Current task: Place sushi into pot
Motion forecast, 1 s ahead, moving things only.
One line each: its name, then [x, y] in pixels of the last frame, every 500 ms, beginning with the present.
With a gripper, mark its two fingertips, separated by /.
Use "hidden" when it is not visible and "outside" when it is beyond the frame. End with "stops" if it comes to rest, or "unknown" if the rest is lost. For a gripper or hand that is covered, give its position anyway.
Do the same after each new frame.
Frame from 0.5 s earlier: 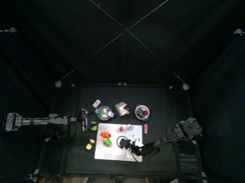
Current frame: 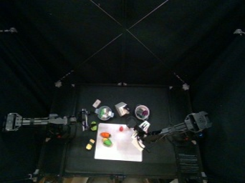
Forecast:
right gripper: [132, 136]/[142, 126] [138, 123]/[149, 114] [139, 123]/[149, 113]

